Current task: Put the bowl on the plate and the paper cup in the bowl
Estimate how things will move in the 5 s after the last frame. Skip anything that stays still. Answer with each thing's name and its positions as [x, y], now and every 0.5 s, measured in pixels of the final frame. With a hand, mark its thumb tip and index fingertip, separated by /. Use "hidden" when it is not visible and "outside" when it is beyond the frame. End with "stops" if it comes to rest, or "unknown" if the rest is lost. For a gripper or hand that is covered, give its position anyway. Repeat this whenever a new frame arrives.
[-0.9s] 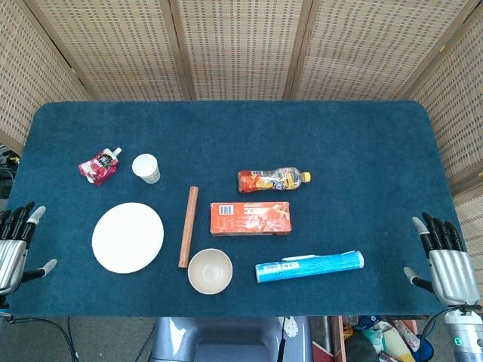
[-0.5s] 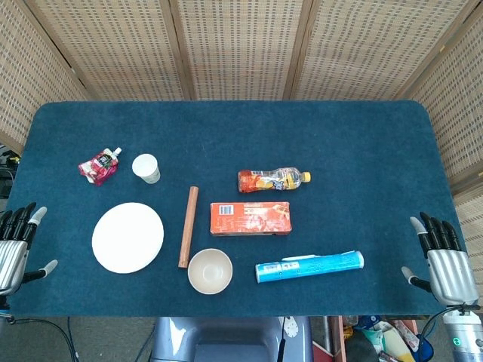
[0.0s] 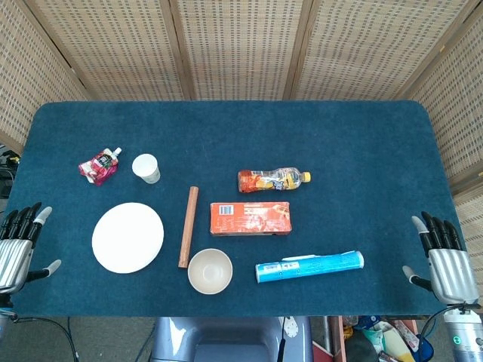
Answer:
beige bowl: [210, 271] [210, 271] [210, 271] [210, 271] [210, 271] [208, 271] [203, 261] [189, 238] [135, 227] [113, 232] [117, 232]
left hand: [60, 262]/[50, 209] [96, 267]/[101, 218] [130, 272]/[143, 237] [156, 276]/[169, 257] [175, 279]/[188, 258] [183, 279]/[194, 262] [187, 275]/[196, 261] [174, 258]/[182, 243] [122, 250]/[129, 232] [101, 255]/[107, 236] [105, 259]/[115, 226]
right hand: [405, 268]/[414, 218] [406, 267]/[416, 217] [409, 267]/[419, 217] [412, 266]/[424, 216] [416, 265]/[430, 216] [419, 265]/[435, 215] stops

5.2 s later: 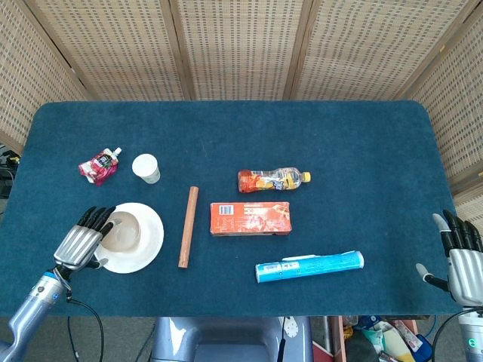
white paper cup: [146, 168] [146, 168] [146, 168] [146, 168] [146, 168] [146, 168] [146, 166] [138, 170] [113, 195] [103, 222] [113, 229]
left hand: [106, 260]/[119, 221] [100, 225]/[106, 184] [102, 191]/[100, 165] [112, 178]/[111, 154] [127, 179]/[131, 163] [139, 180]/[143, 161] [140, 179]/[144, 162] [130, 184]/[134, 167] [103, 211]/[109, 192] [93, 238]/[100, 218] [102, 243]/[110, 225]
right hand: [418, 265]/[435, 215] [414, 265]/[430, 215] [417, 265]/[433, 215] [420, 263]/[436, 214] [421, 263]/[438, 214] [424, 262]/[443, 213] [425, 262]/[445, 213] [423, 263]/[442, 214] [419, 264]/[437, 214] stops

